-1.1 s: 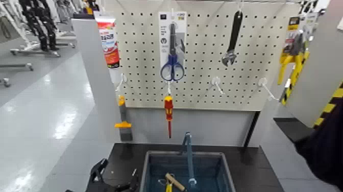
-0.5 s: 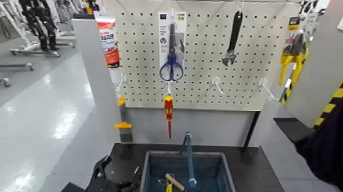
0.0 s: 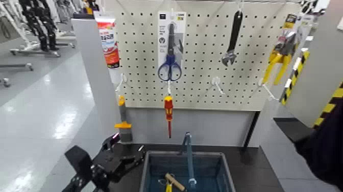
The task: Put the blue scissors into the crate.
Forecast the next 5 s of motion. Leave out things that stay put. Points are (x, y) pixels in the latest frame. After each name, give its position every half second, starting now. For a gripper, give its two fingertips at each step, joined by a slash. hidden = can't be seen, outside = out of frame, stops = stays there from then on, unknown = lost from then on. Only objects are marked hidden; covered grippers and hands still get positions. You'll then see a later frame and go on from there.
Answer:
blue scissors in packaging: (171, 46) (172, 46) (171, 46) (171, 46) (171, 46) (171, 46) (171, 46) (168, 42) (169, 30) (179, 38) (178, 80)
robot's left gripper: (120, 137)/(144, 149) (131, 116)/(152, 128) (137, 97)/(158, 110) (144, 79)/(164, 93) (151, 55)/(170, 71) (162, 44)/(176, 57) (170, 44)/(173, 47) (170, 44)/(171, 44) (171, 28)/(172, 29) (183, 30)/(184, 30) (180, 85)/(180, 85)

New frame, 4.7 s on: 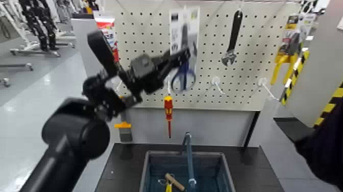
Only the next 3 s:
blue scissors in packaging: (184, 48) (173, 102) (173, 123) (172, 144) (176, 161) (186, 173) (195, 185)
robot's left gripper: (186, 53)/(187, 53) (175, 101)/(175, 101) (172, 127)/(172, 128) (173, 143)/(173, 144) (171, 151)/(177, 156) (162, 146)/(176, 161) (124, 156)/(150, 170)

